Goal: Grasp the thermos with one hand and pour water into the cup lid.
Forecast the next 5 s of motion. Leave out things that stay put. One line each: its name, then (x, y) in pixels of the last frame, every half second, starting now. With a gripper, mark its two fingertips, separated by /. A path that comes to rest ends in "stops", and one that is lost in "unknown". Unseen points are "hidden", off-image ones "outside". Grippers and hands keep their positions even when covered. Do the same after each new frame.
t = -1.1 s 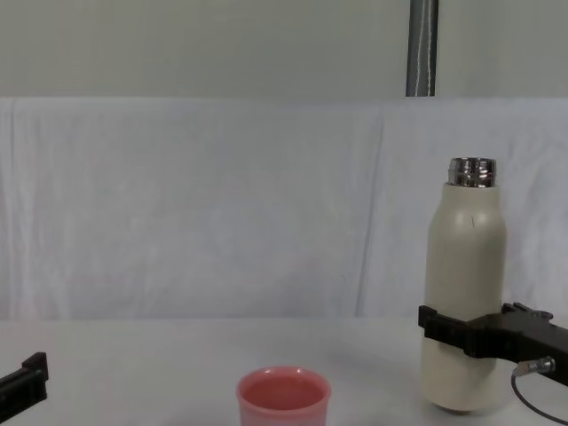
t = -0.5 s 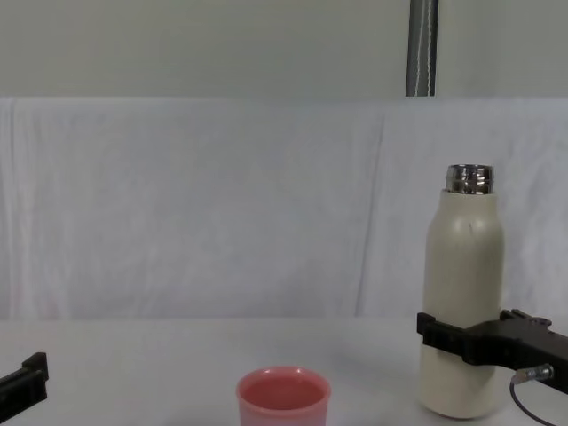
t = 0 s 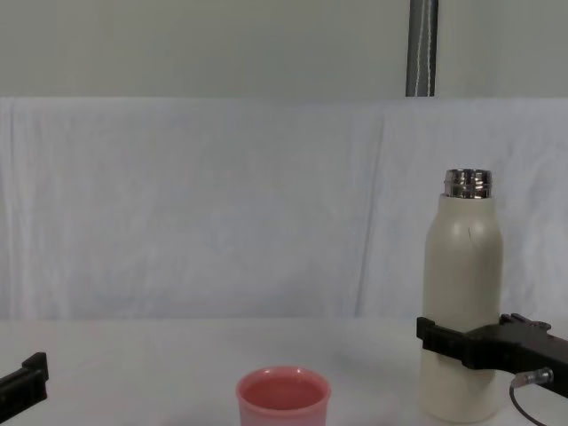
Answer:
robot's right gripper: (418, 319)/(475, 313) (418, 320)/(475, 315) (417, 319)/(477, 313) (418, 317)/(478, 312) (427, 311)/(487, 305) (438, 319)/(499, 312) (464, 325)/(527, 317) (476, 325)/(543, 317) (470, 340)/(540, 330) (463, 356)/(533, 344) (460, 357)/(529, 345)

